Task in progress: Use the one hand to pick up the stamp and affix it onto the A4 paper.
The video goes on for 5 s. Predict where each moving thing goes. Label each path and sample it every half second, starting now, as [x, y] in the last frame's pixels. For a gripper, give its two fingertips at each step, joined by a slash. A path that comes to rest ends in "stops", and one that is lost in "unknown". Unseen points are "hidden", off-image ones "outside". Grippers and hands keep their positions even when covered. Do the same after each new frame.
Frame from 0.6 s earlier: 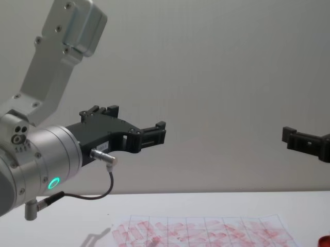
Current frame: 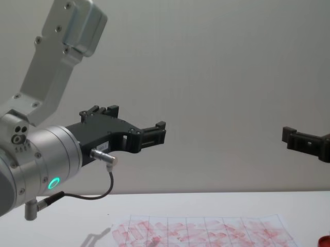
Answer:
wooden block stamp: hidden hidden hidden hidden hidden hidden hidden hidden hidden [329, 233] [325, 215]
robot's right gripper: [281, 137]/[326, 128] [281, 137]/[326, 128] [281, 137]/[326, 128] [282, 138]/[327, 130] [303, 162]/outside [324, 204]/outside [322, 235]/outside [319, 246]/outside outside outside [328, 230]/outside

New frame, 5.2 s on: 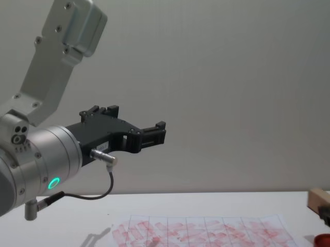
wooden block stamp: [322, 203] [286, 192] [252, 189] [248, 227] [248, 233] [248, 221] [269, 190] [291, 180] [305, 200] [319, 221] [327, 233]
robot's right gripper: [318, 213]/[327, 210] [282, 189]/[290, 185] [249, 201]/[256, 197] [247, 240]/[254, 236] outside [246, 235]/[252, 230] [260, 189]/[267, 184] [301, 192]/[310, 189] [329, 225]/outside outside [324, 246]/outside

